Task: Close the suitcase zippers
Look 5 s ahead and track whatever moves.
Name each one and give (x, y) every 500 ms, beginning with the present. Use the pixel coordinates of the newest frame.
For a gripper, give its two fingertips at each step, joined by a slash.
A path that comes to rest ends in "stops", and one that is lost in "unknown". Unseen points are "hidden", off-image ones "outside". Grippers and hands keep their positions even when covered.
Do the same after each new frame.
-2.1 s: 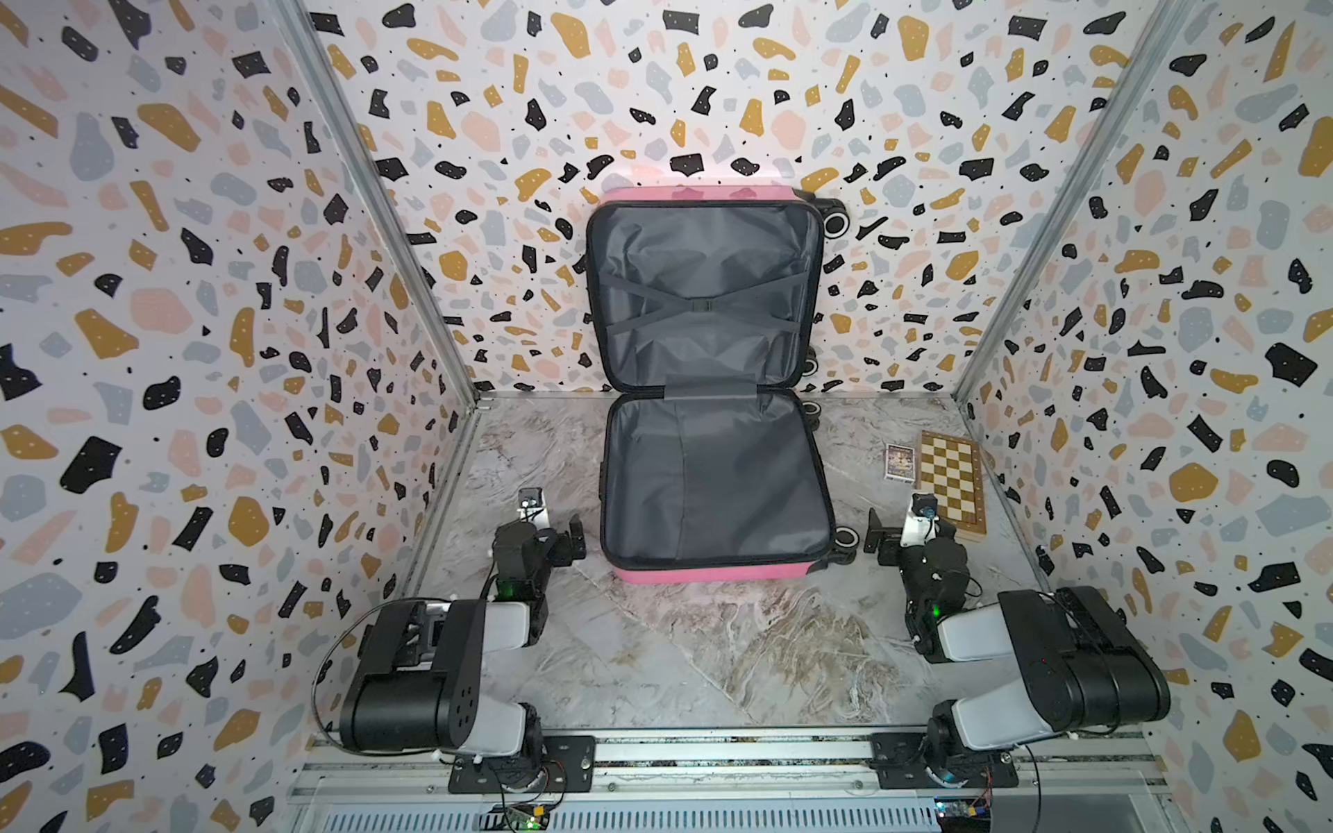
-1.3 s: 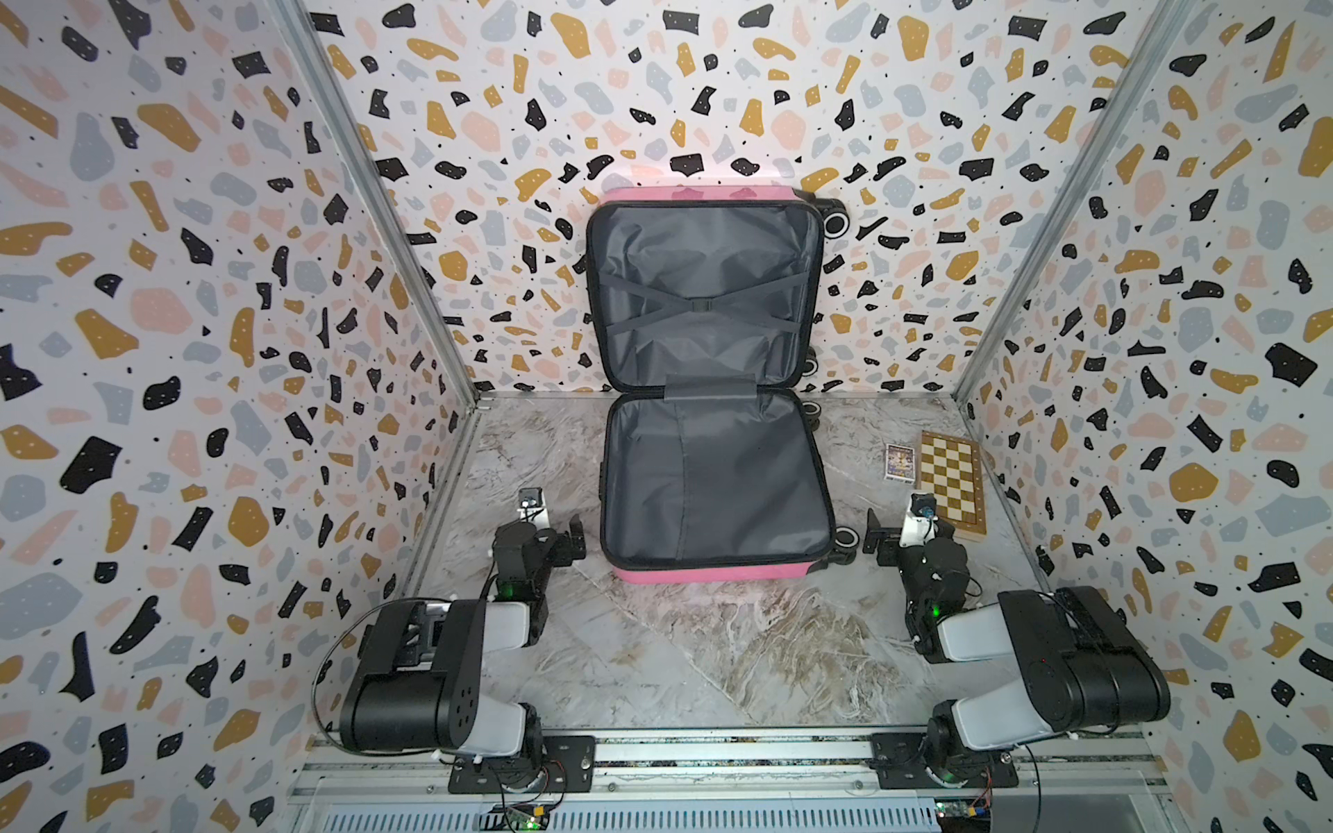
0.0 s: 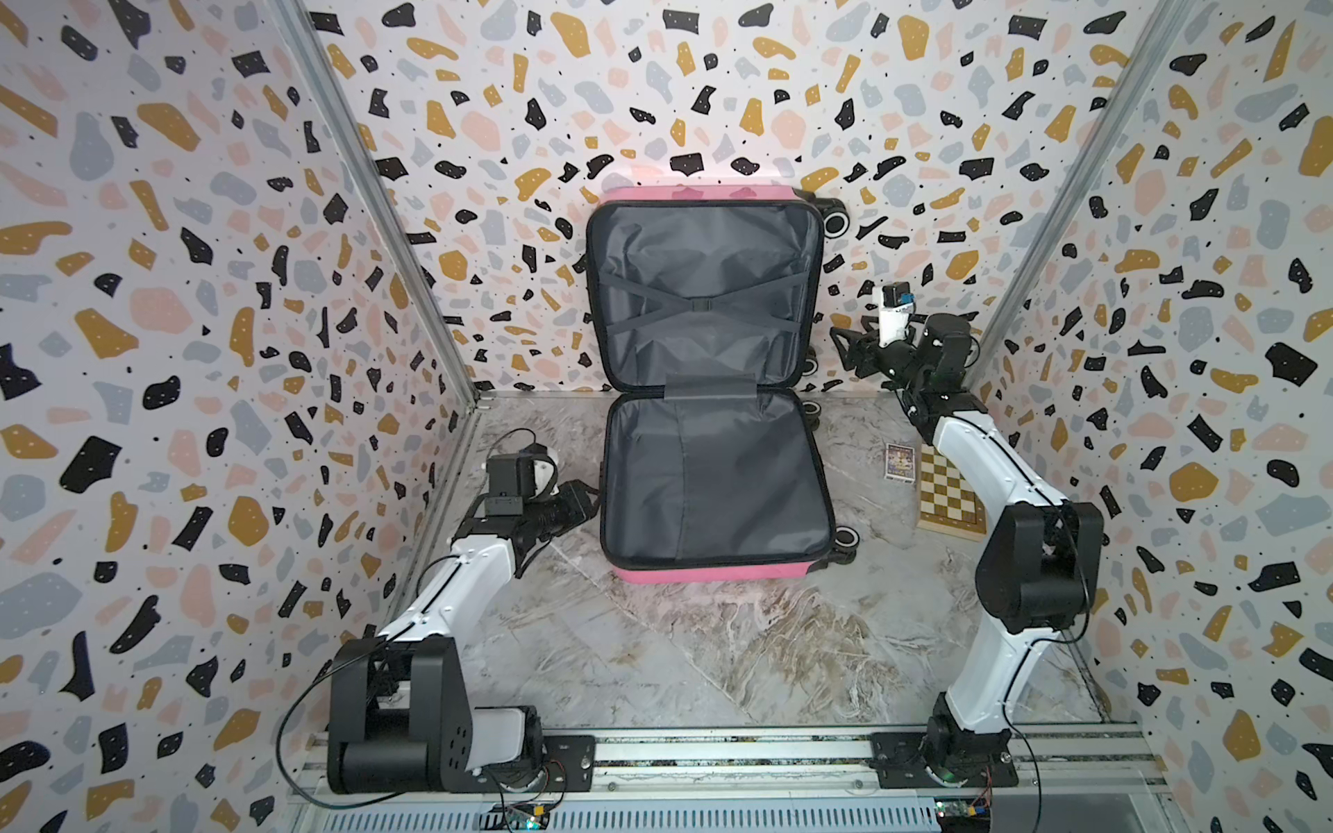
pink hard-shell suitcase: (710, 387) (710, 387) (710, 387) (710, 387) (716, 392) (710, 454) (701, 482) (703, 486) (697, 479) (704, 462) (704, 460)
robot's left gripper: (584, 503)/(600, 494) (600, 515)/(606, 510) (604, 513)/(605, 512) (605, 513)/(606, 512) (602, 508)/(603, 507) (554, 519)/(571, 508) (545, 551)/(568, 539) (591, 578)/(608, 568) (583, 551)/(598, 538) (567, 480)/(586, 465) (529, 473)/(566, 454)
robot's right gripper: (832, 330)/(860, 320) (817, 294)/(835, 286) (801, 300)/(813, 296) (806, 298)/(809, 297) (817, 324)/(820, 323) (813, 438)/(815, 437) (810, 505)/(820, 501) (827, 489)/(846, 484) (771, 555)/(787, 544) (677, 602)/(692, 582) (749, 496)/(774, 479)

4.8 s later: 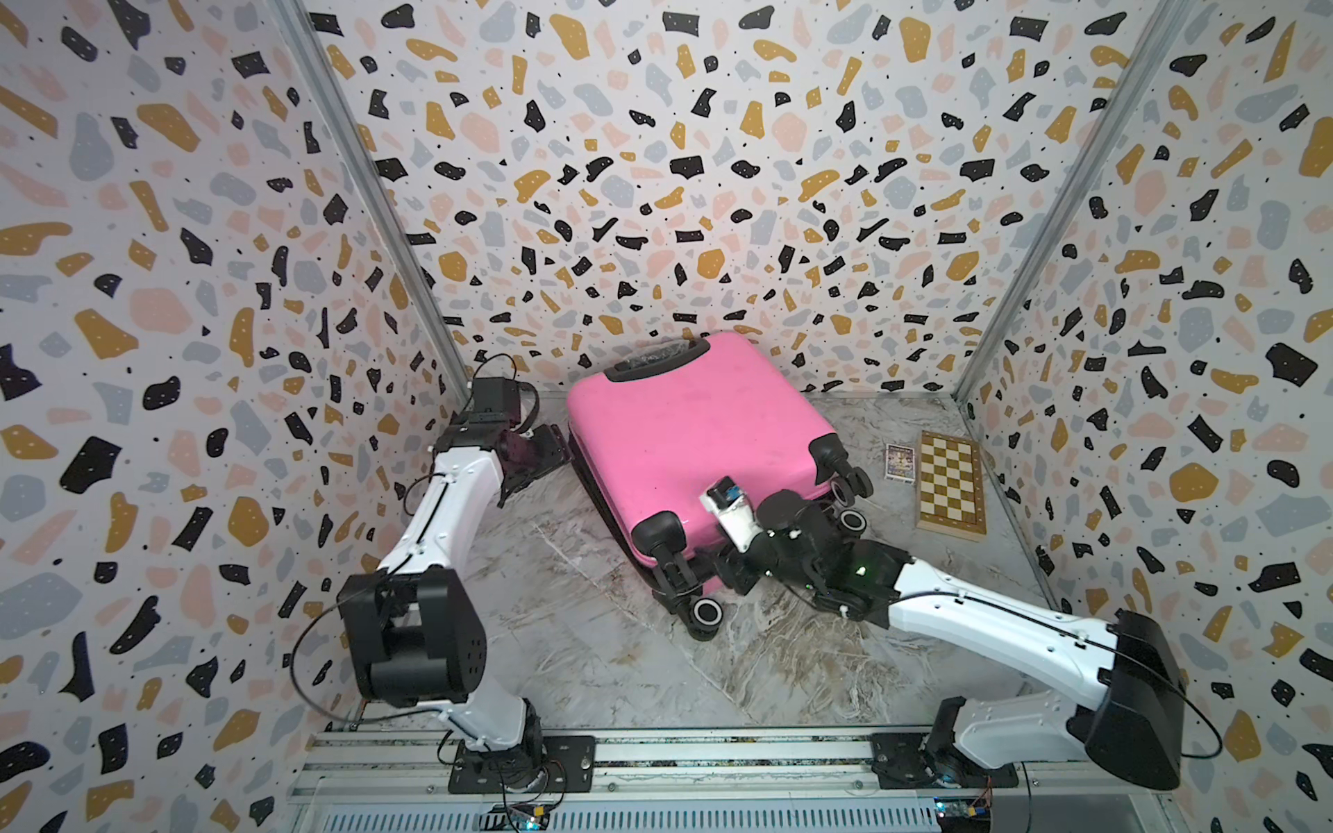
pink hard-shell suitcase: (704, 460) (704, 460) (700, 460) (660, 477) (625, 482) stops
robot's left gripper: (538, 467)/(570, 449) (562, 520)/(605, 502) (599, 548)/(642, 530) (546, 564)/(600, 548) (597, 547)/(648, 550) (643, 586)/(692, 601) (667, 602)/(697, 611) (666, 601)/(692, 608) (669, 600)/(694, 607) (674, 598)/(698, 603) (682, 587)/(706, 590)
robot's right gripper: (696, 550)/(716, 530) (855, 433)/(882, 429) (839, 462)/(862, 455) (779, 502)/(800, 488) (717, 546)/(735, 528) (715, 545)/(733, 528) (720, 552)/(739, 536) (753, 604)/(766, 585) (725, 625)/(734, 607) (704, 610)/(713, 594) (703, 591)/(714, 578)

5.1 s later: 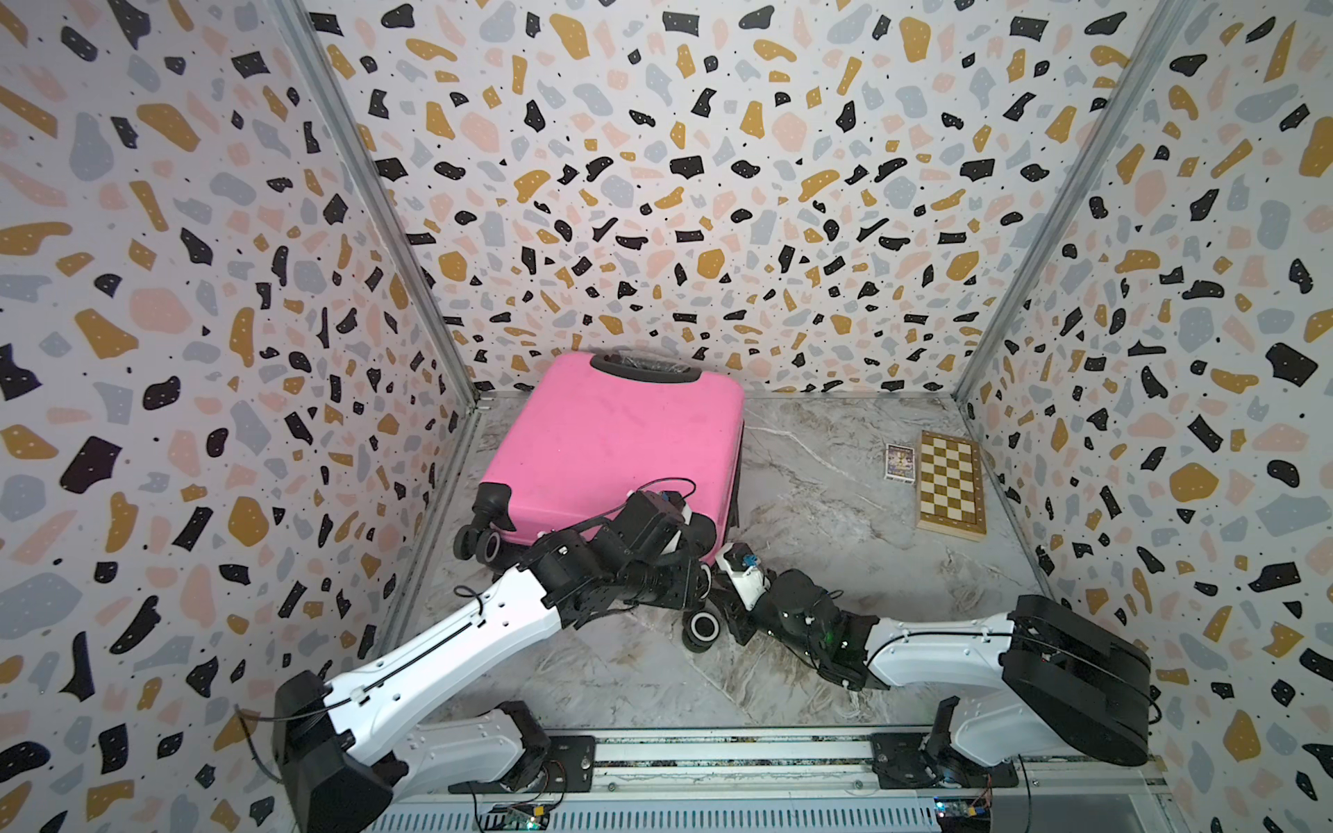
pink hard-shell suitcase: (619, 477) (619, 475) (619, 475) (619, 475) (624, 475) (638, 477) (652, 477) stops
robot's left gripper: (684, 585)/(708, 588) (685, 582)/(709, 584) (684, 579)/(708, 581) (685, 579)/(709, 581) (693, 578)/(717, 580) (731, 569)/(754, 569) (767, 554)/(789, 552) (766, 553)/(801, 555) (640, 501)/(701, 522) (511, 586)/(574, 565) (554, 578)/(585, 566)
robot's right gripper: (705, 587)/(716, 576) (710, 578)/(720, 570) (710, 574)/(714, 570) (725, 567)/(726, 566) (715, 584)/(716, 582) (729, 580)/(730, 579) (754, 567)/(755, 567) (751, 569)/(751, 568) (762, 559)/(763, 558) stops

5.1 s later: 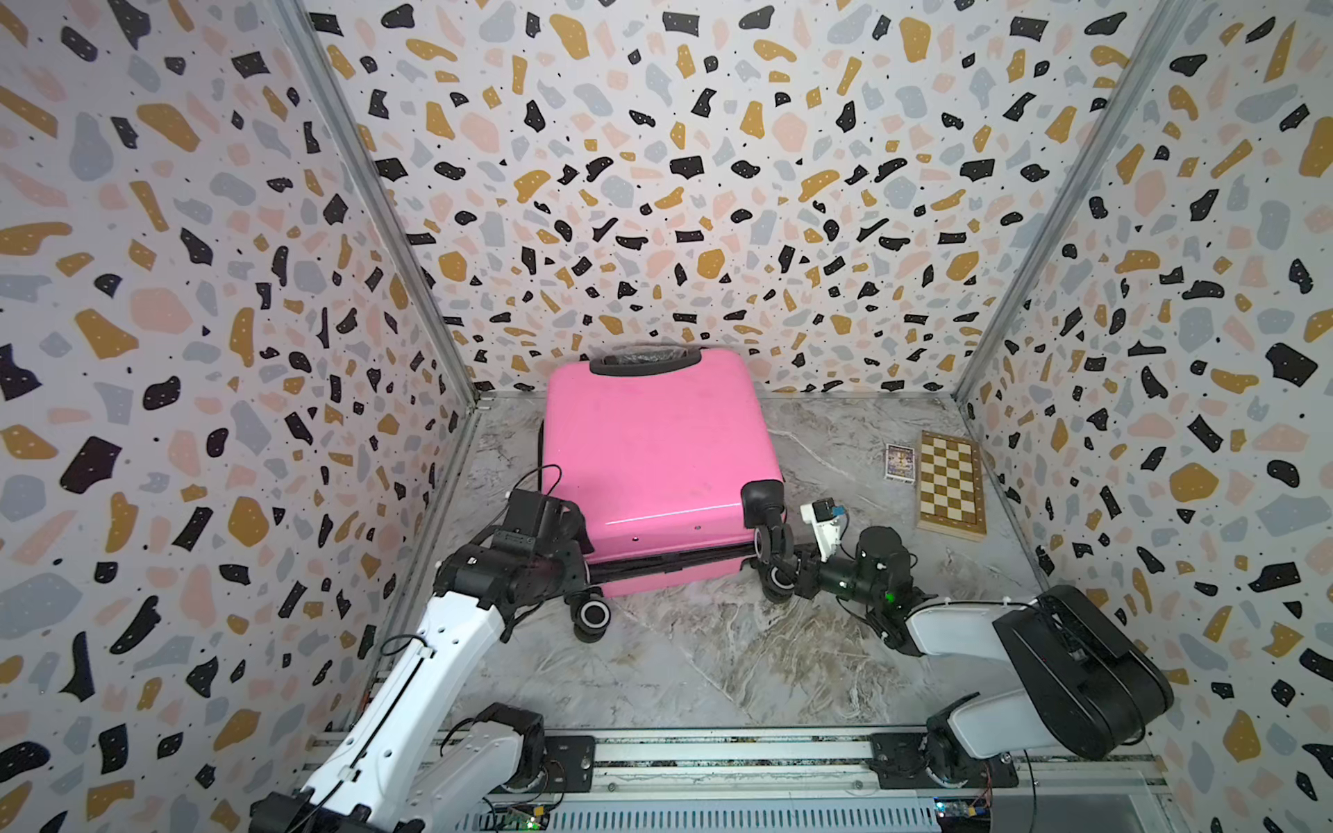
pink hard-shell suitcase: (660, 473) (669, 469) (672, 469) (680, 469) (684, 468) (689, 466) (689, 466) (708, 466) stops
robot's left gripper: (560, 577)/(586, 568) (590, 572)/(611, 562) (599, 571)/(620, 561) (611, 563)/(631, 553) (624, 562)/(644, 553) (639, 569)/(659, 559) (638, 561)/(684, 552) (587, 498)/(646, 500) (585, 463)/(638, 469) (600, 375)/(635, 375) (617, 364)/(645, 366)
robot's right gripper: (767, 552)/(768, 552) (774, 541)/(774, 541) (759, 546)/(759, 546) (747, 551)/(747, 551) (720, 562)/(721, 562) (703, 568)/(704, 568) (699, 571)/(699, 571) (755, 565)/(756, 565) (772, 557)/(773, 557) stops

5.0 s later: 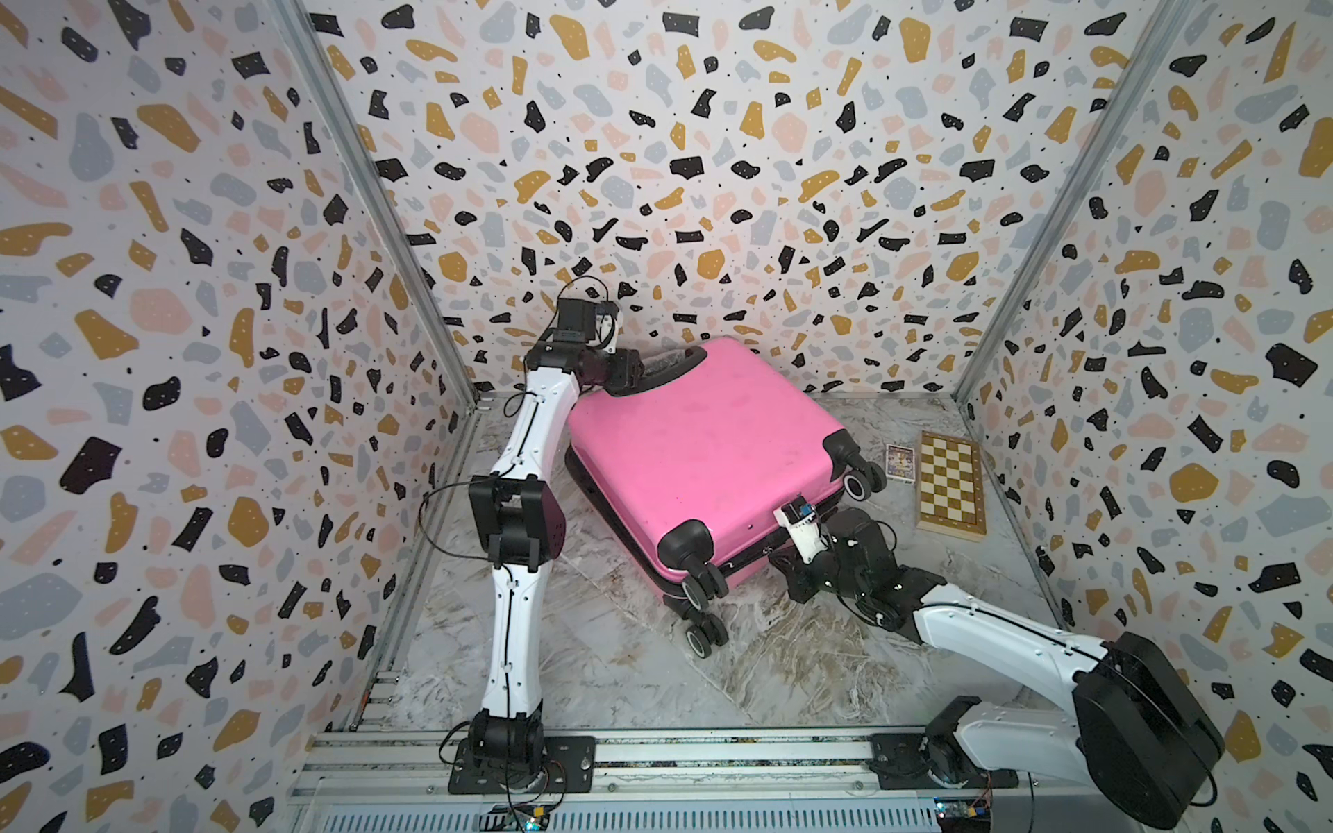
robot's left gripper: (617, 364)/(645, 366) (608, 382)/(621, 387) (594, 408)/(612, 413) (675, 480)/(693, 508) (719, 514)/(715, 569) (740, 489)/(742, 538) (743, 484)/(748, 534) (710, 455)/(732, 519) (611, 353)/(655, 368) (618, 360)/(649, 369) (616, 373)/(635, 379)
robot's right gripper: (771, 557)/(772, 556) (781, 547)/(781, 547) (797, 537)/(798, 536) (795, 537)/(796, 537) (789, 543)/(789, 543) (768, 566)/(769, 566) (756, 578)/(757, 578) stops

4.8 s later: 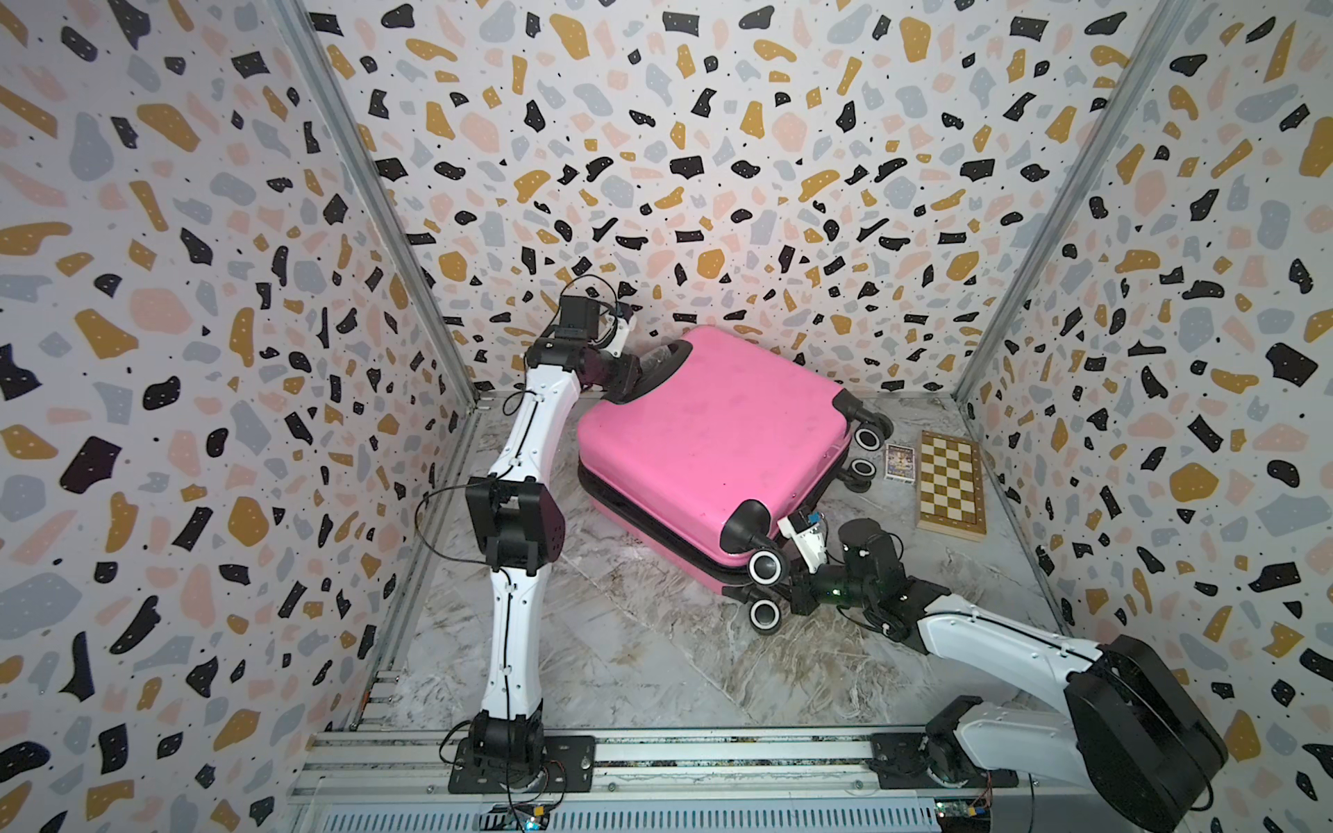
pink hard-shell suitcase: (716, 454) (714, 454) (689, 460) (683, 468) (683, 469) (683, 469) (684, 467) (678, 458) (669, 448) stops
robot's left gripper: (623, 367)/(644, 373) (609, 383)/(625, 387) (572, 427)/(589, 427) (549, 465)/(589, 469) (705, 496)/(725, 547) (770, 477)/(784, 524) (785, 471)/(799, 509) (795, 470)/(807, 505) (762, 436)/(777, 461) (695, 402)/(744, 444) (504, 439)/(558, 431)
robot's right gripper: (759, 579)/(760, 578) (762, 577)/(763, 577) (793, 553)/(794, 553) (810, 534)/(810, 534) (809, 538)/(810, 538) (807, 550)/(807, 550) (803, 559)/(803, 559) (801, 568)/(801, 568) (780, 623)/(781, 622) (801, 545)/(814, 540) (799, 528)/(816, 515)

